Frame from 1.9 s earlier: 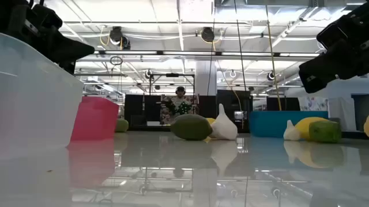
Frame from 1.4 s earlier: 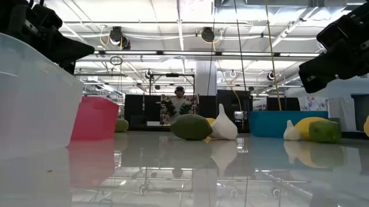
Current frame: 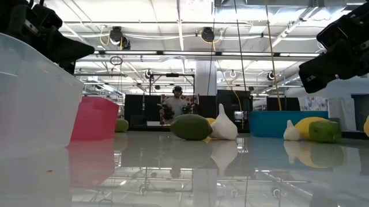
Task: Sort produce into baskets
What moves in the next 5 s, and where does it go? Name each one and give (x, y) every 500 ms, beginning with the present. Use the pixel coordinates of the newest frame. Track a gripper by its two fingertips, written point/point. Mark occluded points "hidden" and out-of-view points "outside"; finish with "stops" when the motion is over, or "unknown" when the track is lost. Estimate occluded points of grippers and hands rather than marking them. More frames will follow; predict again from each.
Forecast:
robot's left gripper: (93, 52)/(93, 52) (93, 52)/(93, 52) (93, 52)/(93, 52) (93, 52)/(93, 52) (93, 51)/(93, 51) (92, 12)/(92, 12) outside (161, 18)/(161, 18) (196, 54)/(196, 54) (207, 87)/(211, 94) (203, 102)/(204, 110)
robot's right gripper: (300, 69)/(300, 69) (300, 69)/(300, 69) (300, 69)/(300, 69) (300, 68)/(300, 68) (300, 4)/(300, 4) (276, 28)/(276, 28) (246, 0)/(246, 0) (214, 36)/(214, 36) (234, 47)/(234, 47) (234, 46)/(234, 46) (231, 44)/(231, 44)

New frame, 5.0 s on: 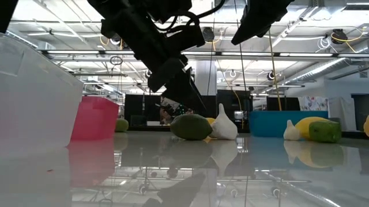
large dark green fruit: (191, 127) (191, 127) (191, 127) (191, 127) (192, 127) (178, 115) (153, 95) (113, 83) (99, 91) hidden hidden
robot's left gripper: (203, 102)/(204, 110) (199, 105)/(201, 112) (194, 109)/(196, 117) (196, 111)/(195, 117) (194, 122)/(194, 128) (193, 132)/(193, 139) (165, 106)/(161, 109) (115, 79)/(109, 78) (98, 99)/(92, 99) (102, 105)/(98, 107) (97, 101)/(89, 104)
robot's right gripper: (231, 44)/(231, 44) (232, 61)/(232, 61) (240, 53)/(240, 53) (256, 48)/(256, 48) (253, 44)/(253, 44) (252, 44)/(252, 44) (252, 43)/(252, 43) (252, 41)/(252, 41) stops

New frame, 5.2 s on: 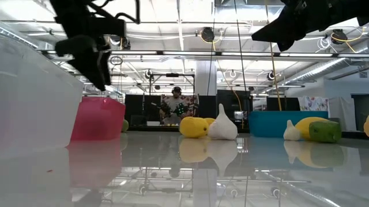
green lime: (120, 125) (120, 125) (120, 125) (120, 125) (120, 125) (122, 121) (123, 97) (119, 69) hidden hidden hidden
robot's left gripper: (111, 85)/(105, 90) (122, 96)/(125, 98) (117, 118)/(122, 119) (116, 124)/(120, 125) (119, 124)/(122, 125) (117, 125)/(120, 125) (129, 97)/(131, 93) (102, 74)/(101, 68) (81, 103)/(77, 101) (85, 100)/(80, 98) (167, 57)/(165, 47)
robot's right gripper: (250, 38)/(250, 38) (250, 37)/(250, 37) (247, 44)/(247, 44) (242, 64)/(242, 64) (241, 65)/(241, 65) (233, 43)/(233, 43) (231, 15)/(231, 15) (234, 12)/(234, 12) outside outside (241, 12)/(241, 12)

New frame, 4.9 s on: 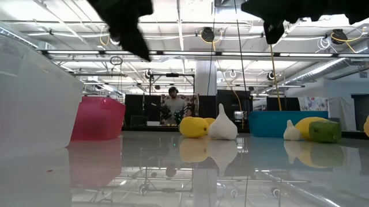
light green lime: hidden hidden hidden hidden (177, 116) (157, 89) (137, 62) hidden hidden hidden hidden
robot's left gripper: (152, 61)/(150, 53) (223, 68)/(221, 62) (187, 106)/(190, 106) (191, 124)/(192, 127) (187, 129)/(188, 132) (187, 127)/(188, 128) (145, 71)/(142, 63) (90, 73)/(85, 67) (38, 100)/(28, 97) (55, 107)/(45, 106) (70, 105)/(54, 104)
robot's right gripper: (240, 8)/(240, 8) (252, 24)/(252, 24) (254, 23)/(254, 23) (254, 25)/(254, 25) (252, 28)/(252, 28) (252, 28)/(252, 28) (255, 34)/(255, 34) (253, 44)/(253, 44) (253, 45)/(253, 45) (252, 48)/(252, 48) (269, 92)/(270, 95)

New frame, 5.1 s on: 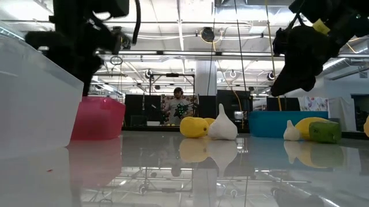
blunt-ended green fruit: (325, 132) (325, 132) (328, 132) (332, 132) (333, 132) (334, 132) (275, 107) (202, 75) (118, 62) hidden hidden
robot's left gripper: (84, 98)/(70, 98) (139, 36)/(129, 26) (141, 32)/(130, 22) (141, 32)/(130, 22) (141, 32)/(130, 23) (136, 40)/(125, 31) (133, 44)/(122, 36) (126, 33)/(123, 29) (125, 43)/(127, 42) (124, 45)/(126, 44) (129, 53)/(130, 48)
robot's right gripper: (271, 92)/(272, 96) (297, 103)/(301, 108) (313, 126)/(318, 126) (317, 129)/(319, 128) (325, 132)/(335, 130) (321, 139)/(333, 139) (316, 138)/(324, 139) (200, 56)/(203, 71) (104, 55)/(115, 64) (70, 55)/(89, 68) (161, 69)/(171, 82)

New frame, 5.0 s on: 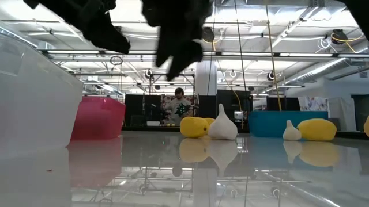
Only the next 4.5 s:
robot's left gripper: (129, 53)/(130, 48) (152, 26)/(151, 19) (157, 31)/(149, 24) (151, 32)/(137, 20) (144, 30)/(124, 17) (144, 30)/(124, 16) (144, 30)/(124, 16) (144, 30)/(124, 16) (143, 31)/(124, 17) (143, 34)/(124, 22)
robot's right gripper: (161, 69)/(171, 82) (294, 71)/(288, 71) (343, 21)/(345, 36) outside outside outside outside outside outside outside

